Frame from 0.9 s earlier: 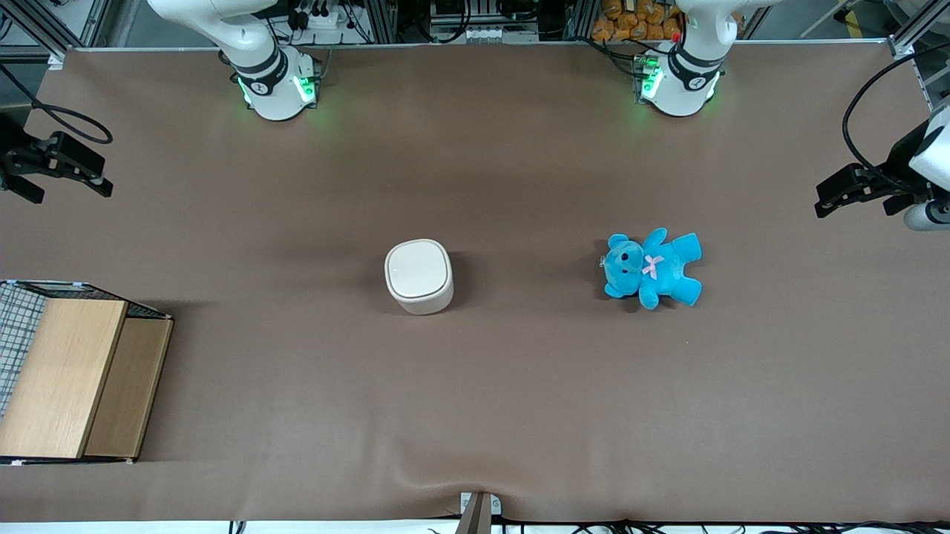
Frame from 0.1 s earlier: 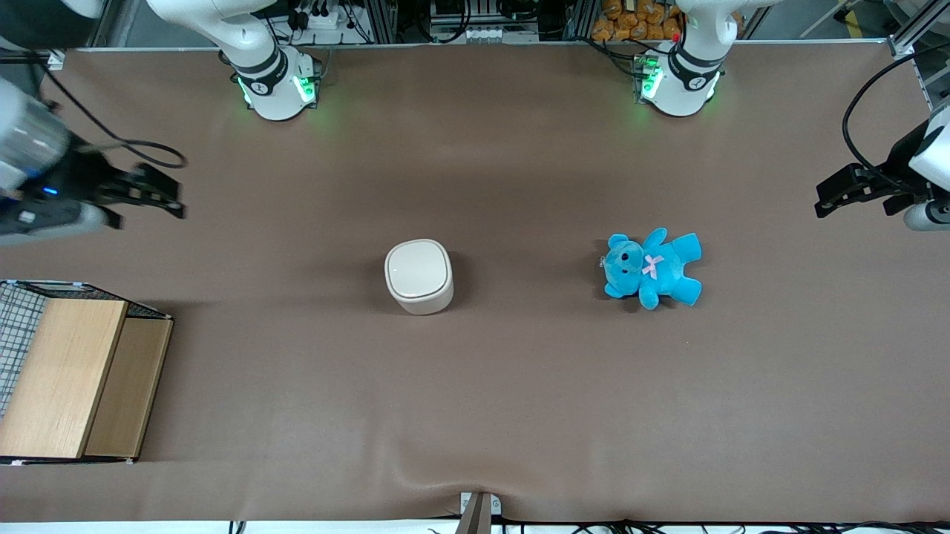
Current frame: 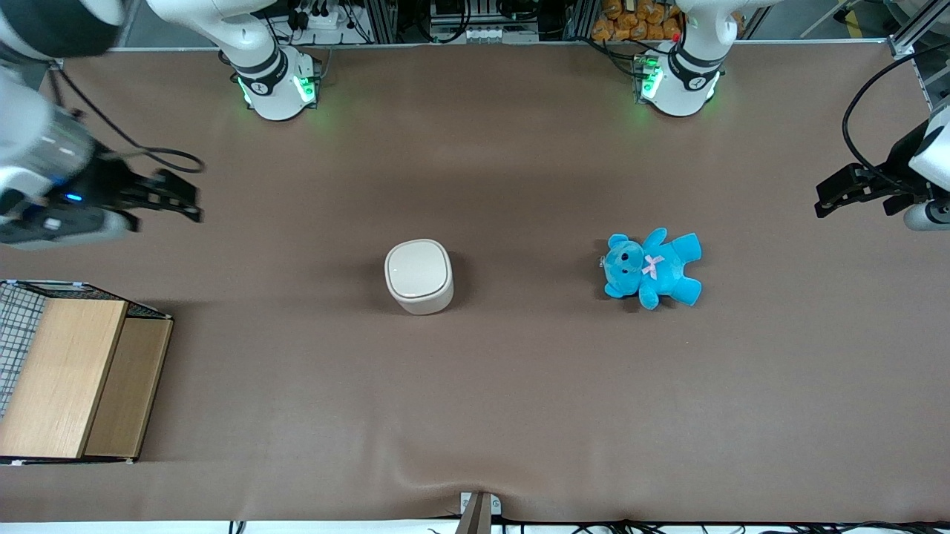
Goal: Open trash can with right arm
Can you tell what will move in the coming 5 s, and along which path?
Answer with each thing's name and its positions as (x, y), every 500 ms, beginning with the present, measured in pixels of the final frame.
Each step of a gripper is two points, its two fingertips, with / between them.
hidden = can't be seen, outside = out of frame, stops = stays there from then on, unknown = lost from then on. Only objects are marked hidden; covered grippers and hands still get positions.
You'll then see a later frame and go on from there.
gripper: (142, 227)/(199, 218) (266, 253)/(320, 248) (329, 276)/(377, 274) (377, 277)/(392, 275) (392, 273)/(393, 273) (392, 273)/(392, 273) (391, 275)/(391, 275) (392, 277)/(392, 276) (392, 277)/(393, 277) (345, 278)/(375, 278) (209, 239)/(264, 241)

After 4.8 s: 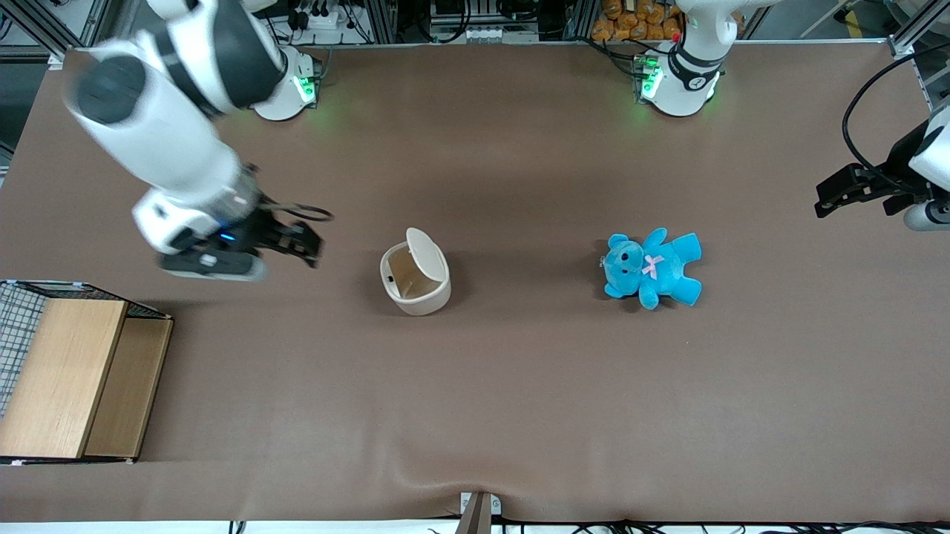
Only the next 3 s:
gripper: (259, 260)/(310, 262) (119, 213)/(179, 216) (45, 190)/(109, 189) (37, 185)/(99, 185) (23, 178)/(88, 178) stops

